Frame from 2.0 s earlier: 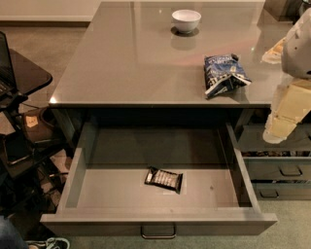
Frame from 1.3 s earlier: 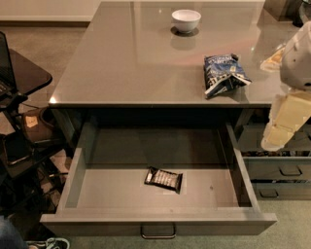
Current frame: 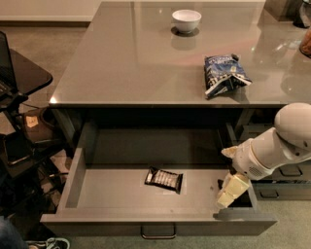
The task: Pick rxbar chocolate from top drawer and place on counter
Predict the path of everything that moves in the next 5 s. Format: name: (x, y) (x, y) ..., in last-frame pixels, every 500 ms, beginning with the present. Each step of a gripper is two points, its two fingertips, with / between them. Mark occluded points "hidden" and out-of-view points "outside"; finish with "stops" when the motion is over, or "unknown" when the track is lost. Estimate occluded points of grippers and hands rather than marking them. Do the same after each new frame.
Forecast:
robot gripper with yellow fingers: (220, 205)/(223, 152) (216, 206)/(218, 151) (207, 202)/(207, 147) (195, 196)/(199, 146) (178, 190)/(194, 151) (174, 185)/(196, 148) (171, 189)/(194, 152) (158, 196)/(185, 160) (155, 196)/(184, 161) (150, 191)/(185, 161) (147, 193)/(185, 162)

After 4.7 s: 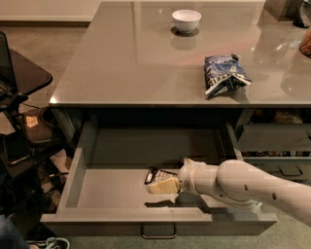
black rxbar chocolate bar: (164, 179) (164, 179) (164, 179) (164, 179) (170, 177) (170, 177) (166, 179) (164, 177) (174, 152) (184, 133) (184, 136)
robot gripper with yellow fingers: (148, 190)/(185, 161) (146, 194)/(185, 163) (149, 190)/(184, 163) (156, 182)/(184, 163) (162, 178)/(184, 163) (162, 177)/(182, 164) (160, 177)/(173, 168) (162, 171)/(165, 167) (174, 144)/(175, 141) (184, 123)/(185, 120) (188, 124)/(189, 121)

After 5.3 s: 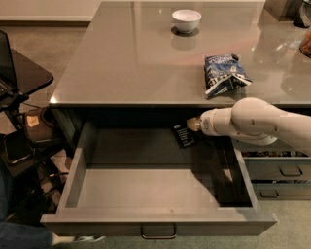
robot gripper with yellow fingers: (188, 124)/(189, 121) (198, 134)/(199, 131) (209, 144)/(210, 141) (209, 144)/(210, 140) (201, 144)/(216, 138) (190, 145)/(224, 134) (176, 142)/(217, 132) (172, 140)/(213, 132) (164, 142)/(206, 136) (162, 142)/(204, 136) (158, 140)/(206, 133)

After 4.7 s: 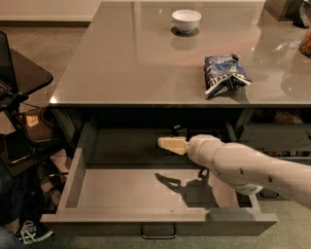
robot gripper with yellow fingers: (158, 142)/(202, 136) (158, 138)/(207, 132) (155, 139)/(204, 128) (149, 140)/(198, 125) (144, 141)/(191, 126) (145, 143)/(191, 131) (148, 139)/(192, 127) (150, 135)/(193, 125) (152, 132)/(195, 123) (153, 134)/(196, 124) (154, 135)/(197, 124)

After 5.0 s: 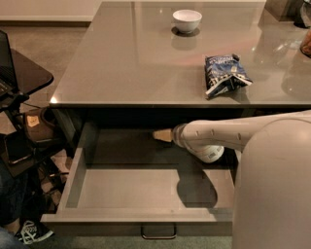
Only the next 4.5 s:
robot gripper with yellow fingers: (154, 135)/(197, 124) (159, 133)/(193, 125) (164, 131)/(190, 125) (170, 130)/(183, 126) (185, 129)/(188, 127) (190, 127)/(193, 125) (191, 126)/(194, 124) (188, 126)/(197, 124) (179, 125)/(206, 124) (173, 124)/(211, 123)

